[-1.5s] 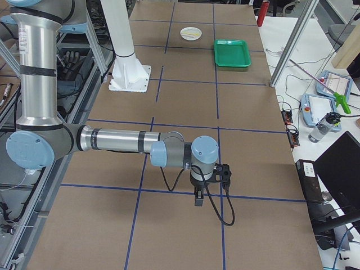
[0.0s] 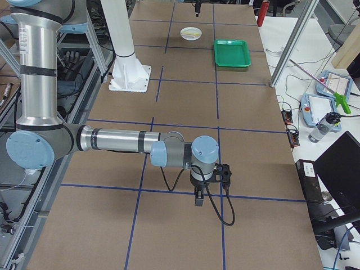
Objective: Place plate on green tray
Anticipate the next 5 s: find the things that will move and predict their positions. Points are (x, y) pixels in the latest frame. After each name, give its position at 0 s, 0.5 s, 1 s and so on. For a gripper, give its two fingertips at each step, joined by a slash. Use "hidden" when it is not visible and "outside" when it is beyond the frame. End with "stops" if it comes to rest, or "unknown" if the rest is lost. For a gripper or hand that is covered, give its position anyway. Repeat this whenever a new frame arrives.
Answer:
white plate with yellow utensil: (191, 34) (191, 34) (191, 34) (191, 34) (198, 34) (205, 33) (214, 36) (228, 44) (232, 49) (232, 52) (231, 53)
right gripper: (197, 17)/(197, 15) (196, 24)/(196, 21) (195, 30)/(195, 27) (194, 30)/(194, 29) (200, 30)/(200, 28) (206, 29)/(206, 28) (214, 31)/(214, 30) (227, 38)/(227, 37) (231, 38)/(230, 37) (229, 34)/(228, 32) (228, 32)/(227, 29)

